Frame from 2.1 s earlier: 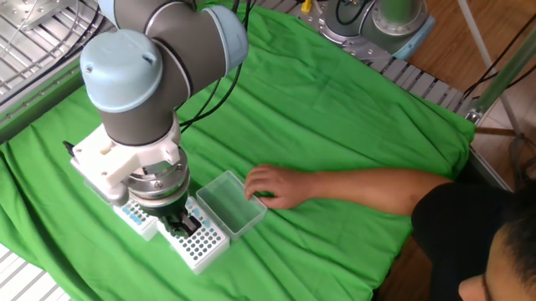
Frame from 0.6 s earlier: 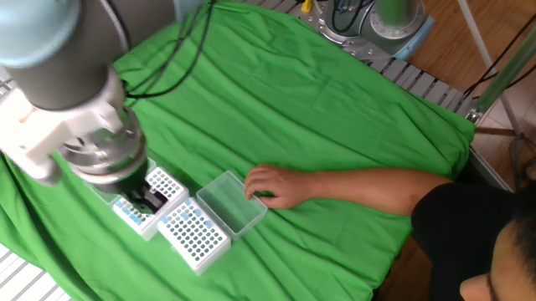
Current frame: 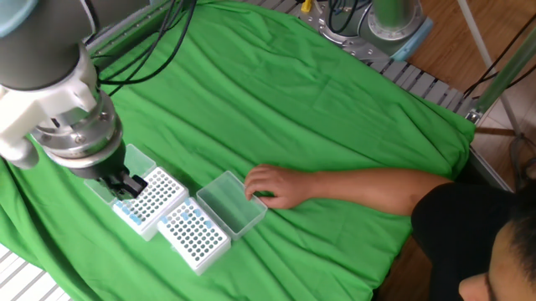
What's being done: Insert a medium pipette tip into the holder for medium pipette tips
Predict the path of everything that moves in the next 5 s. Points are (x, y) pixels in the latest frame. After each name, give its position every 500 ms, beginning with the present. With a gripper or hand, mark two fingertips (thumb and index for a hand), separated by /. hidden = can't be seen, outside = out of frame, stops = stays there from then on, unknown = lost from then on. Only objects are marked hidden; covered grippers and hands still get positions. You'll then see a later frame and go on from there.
blue pipette tip: (125, 202) (122, 203) (120, 206) (120, 210) (123, 211) (126, 211) (129, 212) stops
gripper: (123, 192)/(123, 191) (118, 191)/(117, 191) (114, 198)/(114, 197) (115, 203)/(115, 202) (118, 205)/(118, 205) (122, 205)/(122, 205) (126, 204)/(125, 204) (127, 204)/(127, 204) (133, 211)/(123, 205) (136, 212)/(126, 206) (152, 221)/(143, 215)

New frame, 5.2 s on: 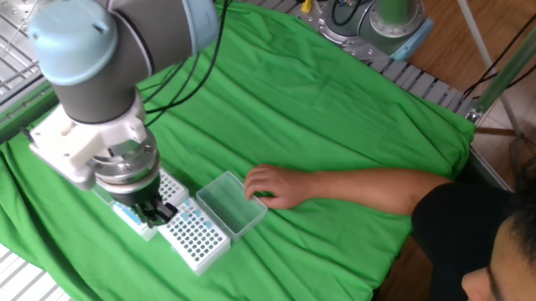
white pipette tip box with clear lid: (211, 222) (211, 223) (211, 224) (211, 224) (211, 224) (212, 222) (213, 222) (213, 222) (212, 223) (212, 223) (223, 212)
blue pipette tip: (186, 216) (186, 217) (186, 217) hidden hidden (187, 214) (187, 215) (188, 217) (186, 217) (186, 217) (199, 205)
human hand: (259, 199)/(249, 200) (259, 199)/(249, 200) (259, 200)/(249, 201) (259, 200)/(249, 201) (259, 200)/(249, 201) (259, 198)/(250, 200) (260, 198)/(251, 199) (260, 196)/(251, 199) (255, 217)/(237, 209) (237, 239)/(218, 235) (249, 231)/(230, 222)
gripper: (157, 224)/(148, 218) (167, 225)/(156, 217) (169, 222)/(159, 215) (169, 225)/(159, 218) (165, 223)/(162, 221) (166, 215)/(166, 214) (166, 213)/(166, 213) (163, 218)/(163, 218) (161, 216)/(161, 215) (161, 211)/(161, 211) (154, 204)/(154, 204)

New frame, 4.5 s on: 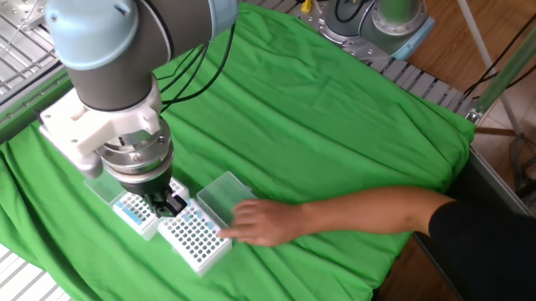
white pipette tip box with clear lid: (212, 223) (223, 212) (219, 218) (216, 222) stops
blue pipette tip: (165, 219) (160, 215) (137, 205) (120, 200) (111, 199) (109, 200) (113, 202) (116, 203) (118, 203) stops
blue pipette tip: (186, 217) (199, 205) (196, 214) (194, 219) stops
human hand: (237, 239)/(218, 235) (249, 231)/(230, 222) (247, 234)/(228, 228) stops
gripper: (161, 211)/(161, 211) (155, 205)/(155, 205) (136, 193)/(135, 193) (114, 189)/(114, 189) (103, 191)/(103, 191) (103, 194)/(102, 193) (108, 196)/(108, 196) (111, 196)/(111, 196) (114, 197)/(114, 196) stops

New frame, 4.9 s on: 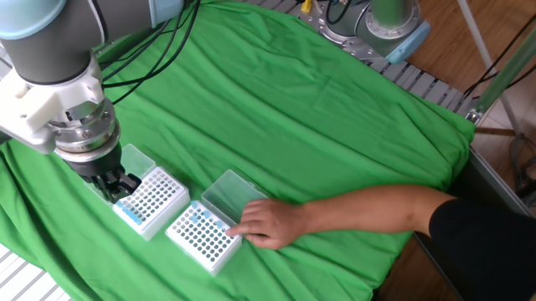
gripper: (116, 198)/(116, 198) (117, 199)/(117, 198) (118, 202)/(116, 200) (125, 205)/(114, 200) (130, 206)/(119, 201) (156, 215)/(146, 208) (181, 223)/(171, 215) (193, 230)/(183, 221) (197, 230)/(187, 221) stops

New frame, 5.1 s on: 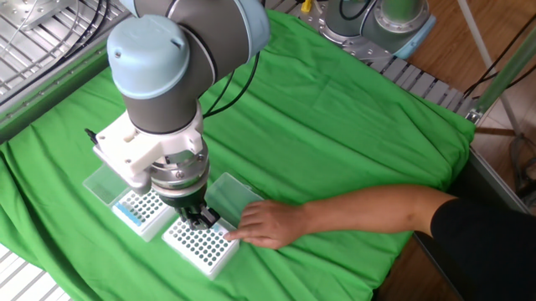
white pipette tip box with clear lid: (137, 192) (137, 192) (137, 192) (137, 192) (137, 192) (137, 192) (137, 192) (137, 190) (137, 188) (154, 183) (159, 183)
blue pipette tip: (130, 215) (130, 215) (130, 215) (130, 215) (130, 215) (130, 215) (130, 215) (126, 212) (121, 210) (123, 197) (123, 193)
blue pipette tip: (122, 208) (122, 208) (122, 208) (122, 208) (122, 208) (122, 208) (122, 208) (119, 205) (116, 201) (125, 189) (126, 186)
blue pipette tip: hidden hidden hidden hidden hidden (193, 220) (190, 219) (162, 211) (134, 203) (122, 200) (119, 193)
human hand: (243, 239)/(224, 237) (243, 239)/(224, 237) (243, 239)/(224, 236) (243, 239)/(224, 236) (243, 238)/(224, 236) (243, 237)/(224, 234) (243, 237)/(224, 234) (206, 214)/(186, 204) (168, 191)/(148, 173) (171, 196)/(166, 175) (219, 198)/(210, 172)
gripper: (198, 226)/(188, 218) (197, 228)/(188, 219) (196, 229)/(187, 220) (194, 227)/(188, 222) (193, 221)/(192, 220) (191, 214)/(191, 213) (185, 208)/(185, 207) (162, 202)/(162, 201) (132, 194)/(132, 194) (115, 193)/(114, 192) (110, 186)/(110, 185)

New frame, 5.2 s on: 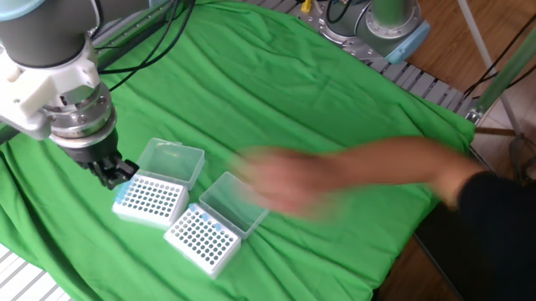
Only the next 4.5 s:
blue pipette tip: (119, 190) (126, 189) (127, 189) (129, 190) (129, 189) (128, 188) (128, 185) (129, 181) stops
gripper: (113, 184)/(112, 183) (121, 182)/(121, 182) (124, 184)/(123, 184) (125, 185)/(124, 185) (126, 181)/(126, 181) (125, 181)/(124, 181) (124, 179)/(124, 179) (124, 176)/(124, 176) stops

